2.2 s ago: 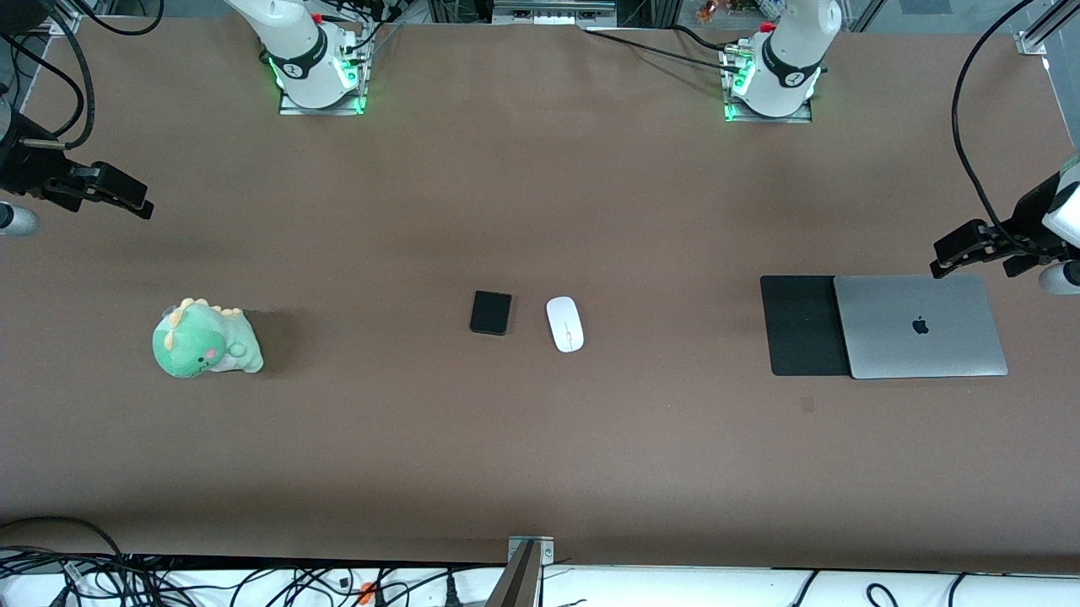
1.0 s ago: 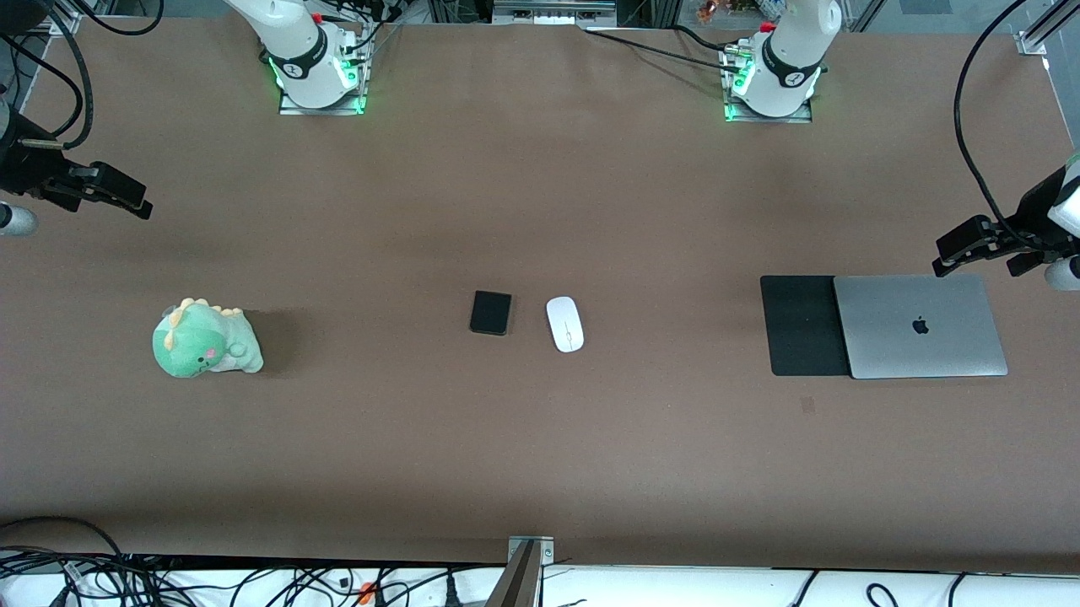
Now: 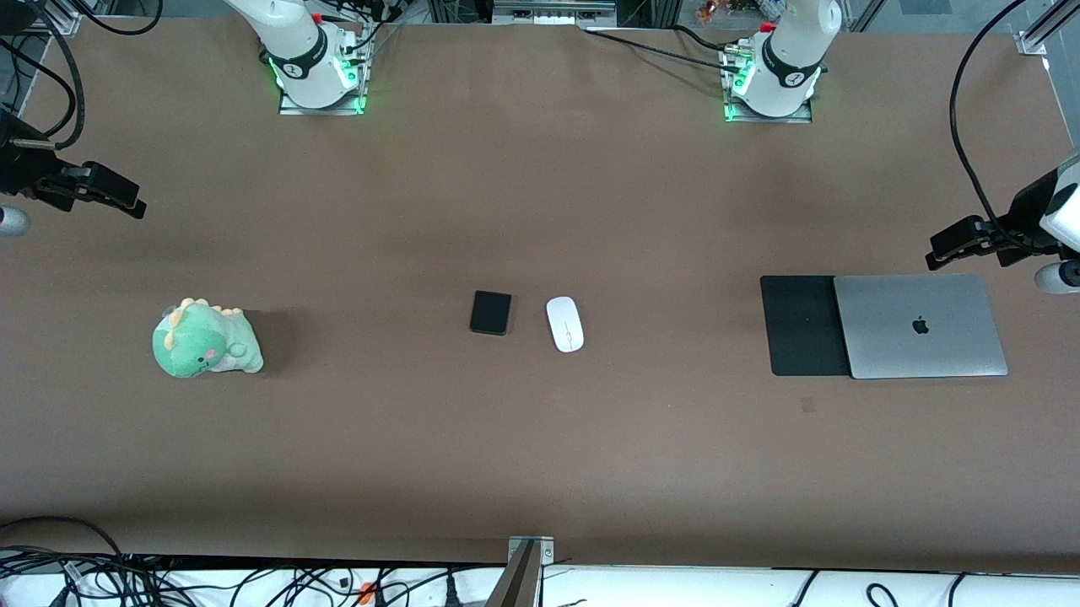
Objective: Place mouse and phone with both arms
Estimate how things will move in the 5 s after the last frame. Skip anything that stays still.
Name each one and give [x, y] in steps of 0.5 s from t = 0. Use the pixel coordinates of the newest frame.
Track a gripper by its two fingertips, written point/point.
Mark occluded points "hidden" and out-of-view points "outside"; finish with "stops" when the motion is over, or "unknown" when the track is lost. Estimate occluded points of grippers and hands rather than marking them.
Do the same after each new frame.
robot's left gripper: [931, 263]/[998, 259] [926, 262]/[992, 258] [913, 262]/[978, 256] [909, 262]/[973, 256] [907, 261]/[973, 258] [905, 261]/[970, 260] [862, 264]/[923, 266] [714, 286]/[771, 284] [583, 293]/[632, 284] [543, 315]/[587, 304] [544, 324]/[585, 310]
robot's right gripper: [75, 206]/[140, 212] [77, 207]/[142, 214] [80, 208]/[146, 215] [81, 208]/[146, 215] [81, 208]/[146, 215] [81, 208]/[146, 215] [82, 208]/[147, 215] [82, 208]/[147, 215] [87, 211]/[152, 215] [118, 219]/[181, 218] [189, 244]/[248, 239]

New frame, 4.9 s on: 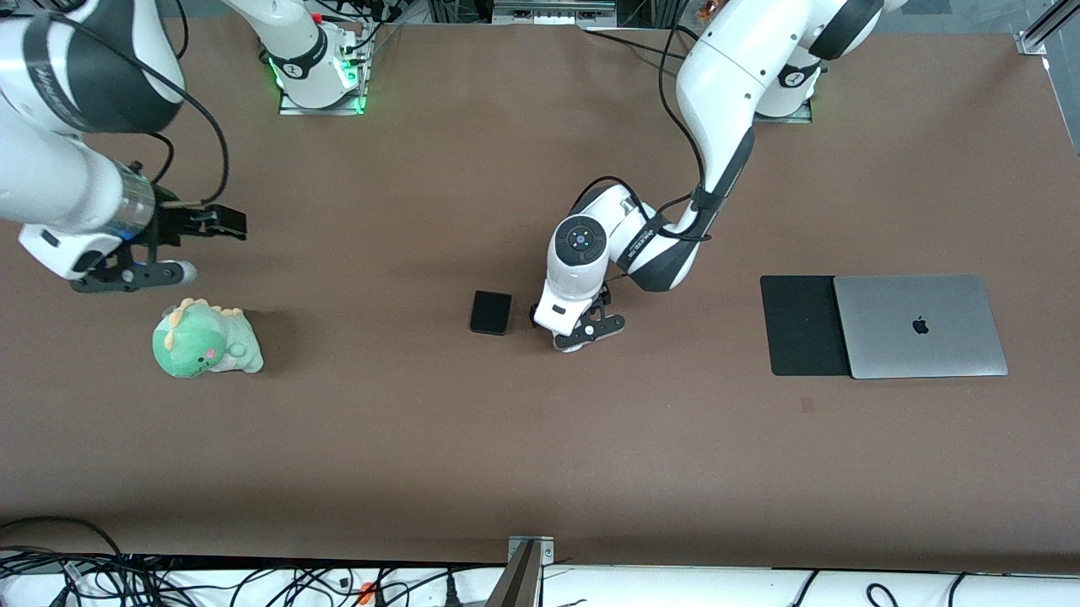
white computer mouse: [565, 324] hidden hidden hidden hidden hidden [799, 353] [802, 341] [806, 328] stops
robot's left gripper: [546, 322]/[587, 309] [540, 328]/[581, 314] [544, 328]/[579, 316] [549, 329]/[576, 320] [582, 347]/[610, 336] [694, 372]/[725, 361] [798, 349]/[832, 344] [812, 327]/[842, 324] [794, 324]/[822, 322] [790, 328]/[831, 326] [831, 337]/[882, 335]
robot's right gripper: [178, 239]/[238, 233] [226, 260]/[282, 261] [274, 279]/[327, 284] [281, 288]/[332, 293] [296, 297]/[347, 303] [374, 308]/[422, 319] [441, 304]/[485, 315] [466, 297]/[509, 304] [467, 306]/[509, 311] [468, 310]/[508, 313] [465, 308]/[500, 311]

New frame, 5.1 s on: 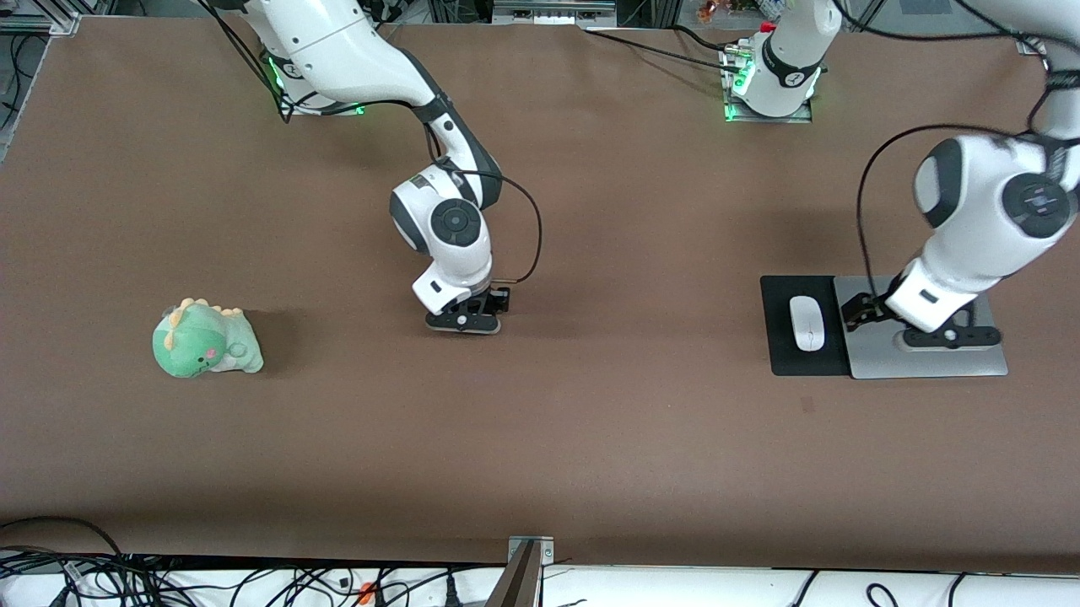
small black phone: [483, 310] [402, 333] [319, 335] [316, 326] stops
robot's left gripper: [850, 327]/[904, 326] [911, 270]/[978, 269] [932, 250]/[1005, 250] stops
robot's right gripper: [456, 310]/[492, 312] [375, 335]/[413, 335] [297, 330]/[335, 329] [298, 325]/[334, 323] [285, 327]/[328, 325] [277, 331]/[322, 329] [232, 301]/[285, 299] [172, 235]/[230, 235] [122, 209]/[184, 211] [73, 189]/[139, 195] [63, 182]/[130, 189]

